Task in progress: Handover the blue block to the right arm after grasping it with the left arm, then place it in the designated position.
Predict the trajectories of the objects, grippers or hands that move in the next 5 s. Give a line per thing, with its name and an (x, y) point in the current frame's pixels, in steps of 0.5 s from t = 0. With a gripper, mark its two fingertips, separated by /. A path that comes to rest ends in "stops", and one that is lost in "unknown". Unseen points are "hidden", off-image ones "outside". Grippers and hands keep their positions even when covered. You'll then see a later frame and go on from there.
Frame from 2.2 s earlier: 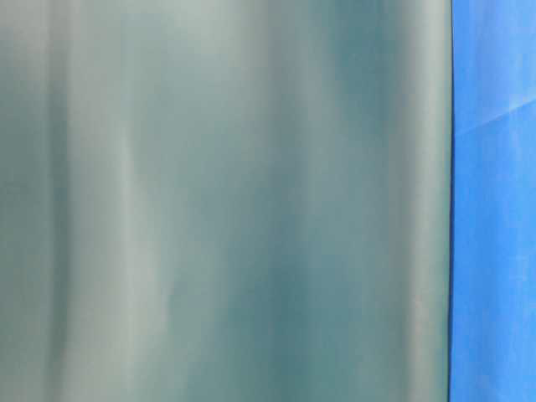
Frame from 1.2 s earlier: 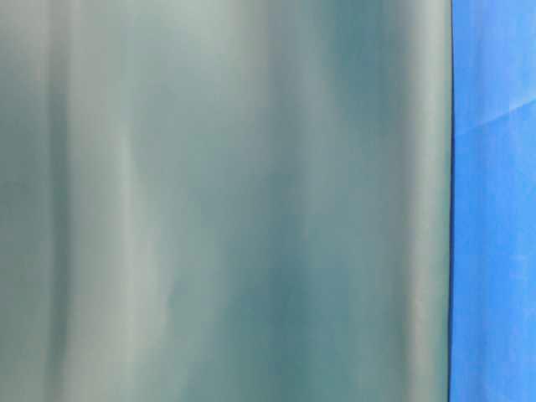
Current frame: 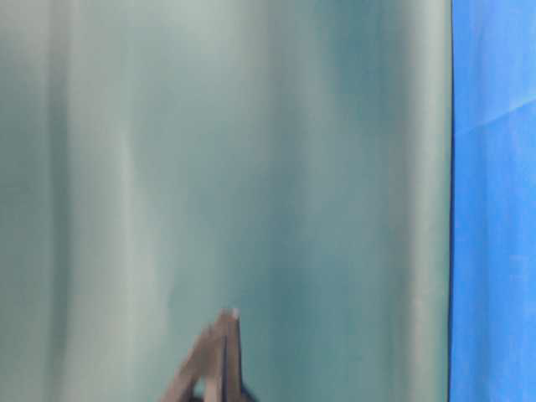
left gripper: (224, 312)/(235, 312) (234, 166)/(245, 180) (226, 98)/(238, 123) (286, 64)/(290, 96) (354, 70)/(343, 100) (363, 75)/(348, 105) (363, 75)/(348, 105) (368, 75)/(353, 104) (416, 74)/(396, 103) (523, 79)/(496, 102) outside

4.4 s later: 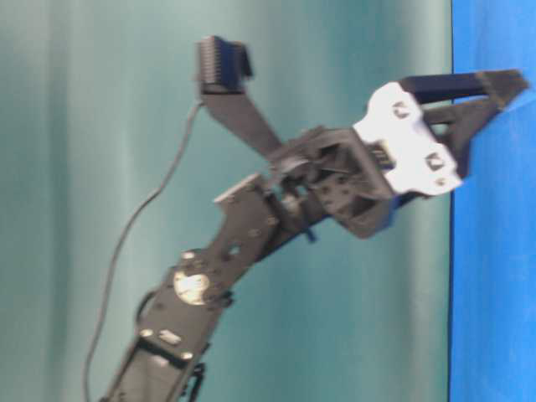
blue block: hidden hidden hidden hidden (482, 117) (370, 128) (297, 129) (256, 136) (256, 135) (241, 132) (166, 178)
left gripper: (523, 79)/(496, 102) outside outside outside (524, 116)/(502, 120) (407, 129)/(394, 133) (331, 130)/(323, 137) (290, 136)/(284, 151) (290, 135)/(284, 150) (277, 130)/(271, 148) (199, 171)/(207, 192)

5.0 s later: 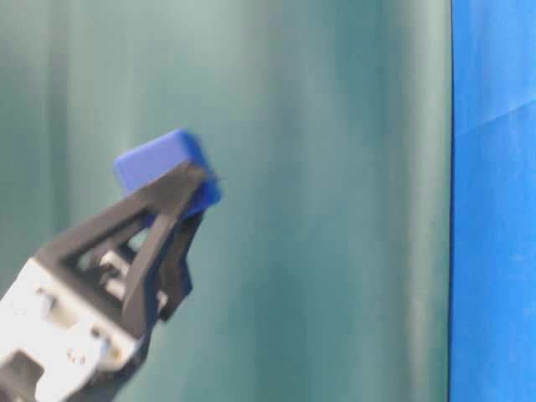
blue block: (167, 176) (120, 264) (109, 284) (107, 286) (106, 286) (106, 286) (106, 287) (108, 288) (109, 288) (107, 291) (102, 292)
left gripper: (200, 169)/(208, 191) (141, 254)/(166, 249) (126, 273)/(155, 263) (124, 275)/(154, 263) (123, 276)/(153, 264) (122, 276)/(152, 264) (123, 276)/(153, 264) (125, 277)/(155, 265) (126, 278)/(156, 266) (124, 280)/(155, 267) (121, 283)/(153, 270)
right gripper: outside outside outside outside outside outside outside outside outside (155, 187)/(44, 219) (154, 234)/(42, 265)

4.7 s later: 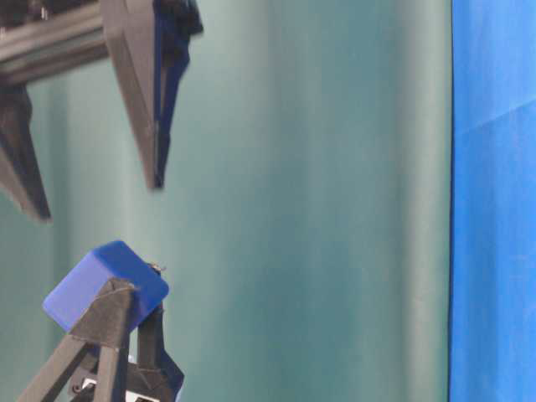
blue block: (106, 291) (100, 292) (100, 292) (105, 292) (110, 276) (121, 235) (133, 194) (99, 119) (92, 103) (94, 84) (98, 71)
left gripper: (123, 281)/(154, 268) (120, 284)/(152, 271) (120, 285)/(151, 272) (125, 283)/(154, 272) (121, 295)/(153, 280) (109, 325)/(148, 299) (98, 356)/(143, 318) (94, 366)/(139, 326) stops
right gripper: (155, 187)/(44, 219) (153, 266)/(41, 296) (154, 314)/(49, 343) (158, 312)/(67, 343) (162, 293)/(72, 324) (168, 244)/(84, 275) (175, 195)/(95, 227) (140, 117)/(61, 150) (131, 100)/(54, 134) (92, 85)/(63, 96) (75, 84)/(86, 69)

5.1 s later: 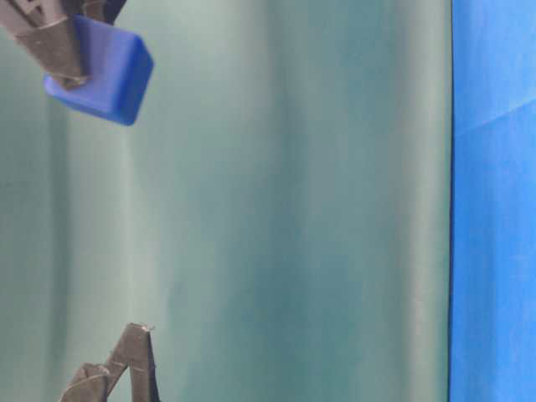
blue block: (100, 69) (109, 67) (112, 67) (121, 65) (174, 53) (229, 28) (343, 51) (458, 91) (532, 129) hidden hidden
right gripper: (74, 84)/(94, 63) (84, 83)/(104, 60) (88, 83)/(109, 59) (99, 81)/(117, 58) (162, 68)/(165, 50) (223, 39)/(213, 39) (351, 67)/(332, 74) (473, 111)/(451, 116) (534, 145)/(534, 147) outside outside

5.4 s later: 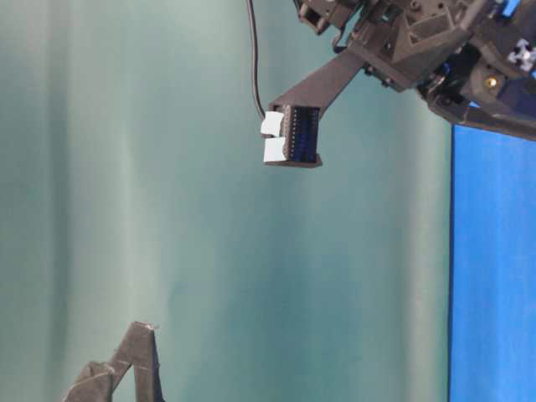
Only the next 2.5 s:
right gripper: outside outside (510, 113)/(472, 122) (362, 60)/(342, 77) (274, 35)/(270, 59) (151, 50)/(166, 83)

